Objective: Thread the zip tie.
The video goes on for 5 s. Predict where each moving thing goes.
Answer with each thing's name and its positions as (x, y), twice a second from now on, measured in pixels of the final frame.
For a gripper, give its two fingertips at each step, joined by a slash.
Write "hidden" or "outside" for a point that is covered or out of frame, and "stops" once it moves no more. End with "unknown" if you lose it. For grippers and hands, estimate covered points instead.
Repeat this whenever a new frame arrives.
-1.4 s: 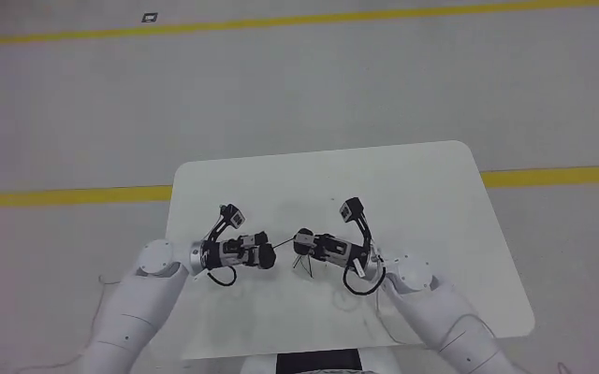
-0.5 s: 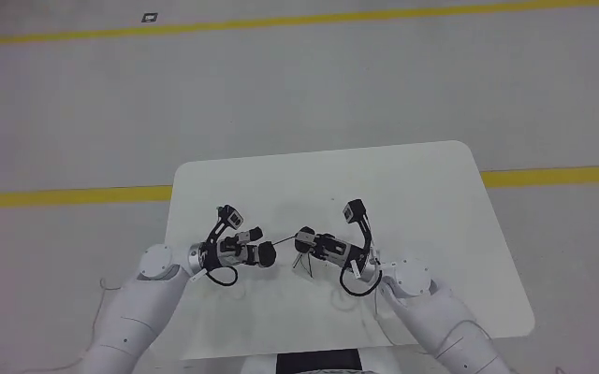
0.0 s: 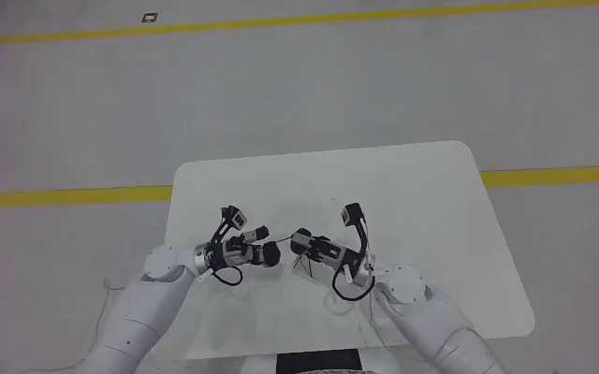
black zip tie: (289, 238) (288, 239) (288, 240) (285, 244) (280, 249) (277, 251) (275, 251) stops
robot's left gripper: (279, 254)/(265, 230) (282, 254)/(269, 230) (284, 253)/(272, 229) (285, 253)/(275, 232) (288, 253)/(283, 240) (288, 252)/(285, 245) stops
robot's right gripper: (291, 236)/(291, 236) (288, 237)/(288, 237) (287, 240)/(287, 240) (293, 242)/(293, 242) (292, 248)/(292, 248) (291, 250)/(291, 250) (290, 249)/(291, 249) (291, 248)/(291, 248) (290, 248)/(290, 248) (289, 248)/(289, 248) (300, 236)/(305, 247)

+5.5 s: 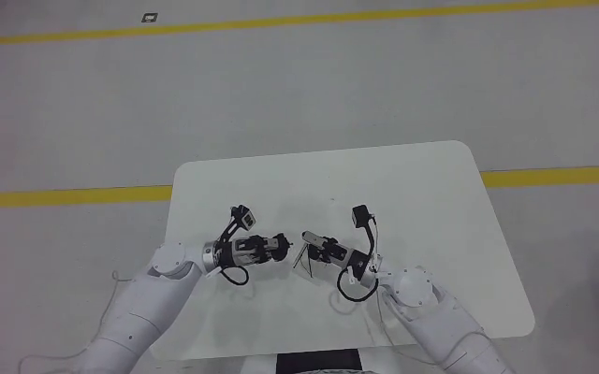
black zip tie: (275, 247) (246, 240) stops
robot's left gripper: (288, 244)/(288, 243) (259, 237)/(259, 236) stops
robot's right gripper: (304, 234)/(311, 247) (304, 234)/(311, 247) (291, 246)/(315, 253) (287, 253)/(321, 256) (282, 262)/(322, 259) (280, 264)/(322, 257) (282, 267)/(325, 256) (281, 269)/(325, 257) (283, 269)/(325, 256) (301, 272)/(317, 267) (304, 273)/(322, 268)

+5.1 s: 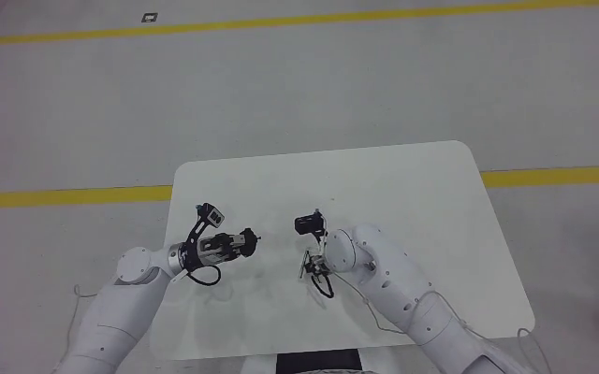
black zip tie: (243, 241) (243, 241) (243, 241) (243, 241) (243, 241) (243, 241) (243, 241) (243, 241) (246, 244) (251, 248) (256, 247)
black zip tie: (303, 264) (303, 264) (303, 264) (303, 263) (304, 263) (306, 263) (306, 258) (306, 253) (302, 246) (296, 237) (291, 229)
robot's right gripper: (306, 271)/(321, 267) (307, 270)/(318, 266) (309, 269)/(316, 267) (310, 270)/(316, 267) (312, 266)/(312, 266) (311, 266)/(312, 266) (310, 263)/(310, 263) (305, 254)/(305, 254) (304, 248)/(304, 248) (292, 238)/(293, 238) (292, 231)/(293, 231)

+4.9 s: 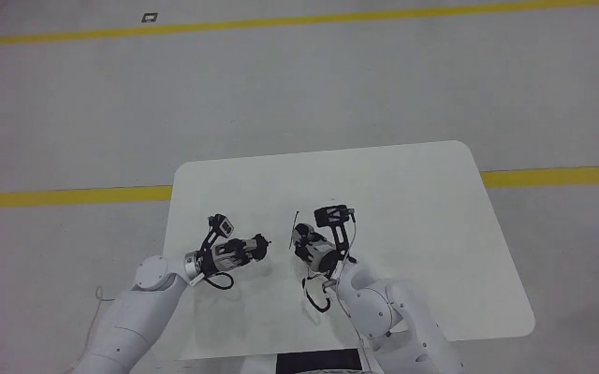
black zip tie: (293, 230) (285, 226) (285, 225) (280, 228) stops
robot's right gripper: (292, 231)/(293, 231) (285, 227)/(286, 227) (284, 226)/(284, 225) (280, 228)/(280, 227) stops

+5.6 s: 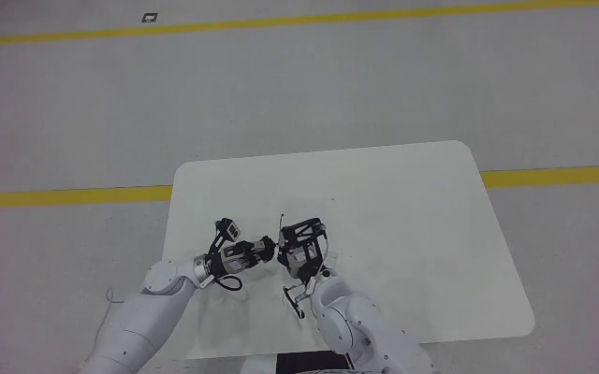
black zip tie: (262, 249) (262, 249) (262, 249) (261, 249) (256, 248) (243, 251) (245, 254) (251, 253) stops
black zip tie: (280, 233) (279, 234) (279, 236) (277, 237) (272, 237) (258, 239) (259, 240) (264, 238) stops
robot's left gripper: (274, 244)/(274, 243) (274, 244)/(274, 243) (274, 244)/(274, 243) (274, 244)/(274, 243) (272, 242)/(272, 242) (252, 246)/(251, 246) (257, 248)/(257, 248) (264, 249)/(264, 249) stops
robot's right gripper: (280, 232)/(280, 232) (278, 234)/(278, 234) (279, 236)/(279, 235) (270, 242)/(307, 230) (266, 247)/(314, 231) (264, 263)/(288, 259) (264, 261)/(280, 268) (280, 243)/(273, 273) (286, 236)/(269, 275) (288, 232)/(267, 274) (286, 234)/(268, 267)

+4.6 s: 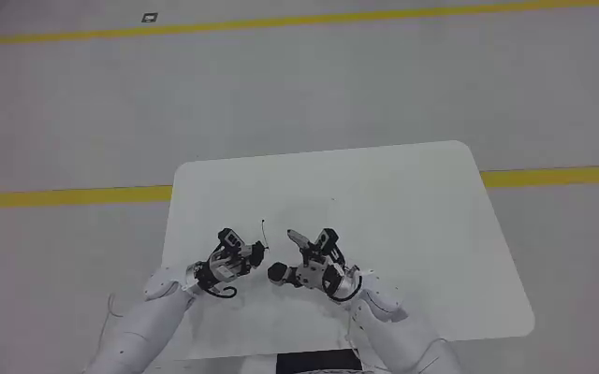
black zip tie: (265, 237) (265, 237) (265, 237) (267, 239) (268, 244) (270, 247) (276, 247) (279, 245) (282, 244) (281, 248) (280, 253)
robot's right gripper: (292, 229)/(269, 273) (281, 239)/(268, 264) (275, 243)/(266, 260) (271, 247)/(267, 253) (274, 248)/(274, 249) (281, 247)/(281, 247) (286, 244)/(285, 244) (291, 241)/(290, 241) (294, 239)/(294, 239) (298, 238)/(297, 238) (308, 234)/(307, 234)

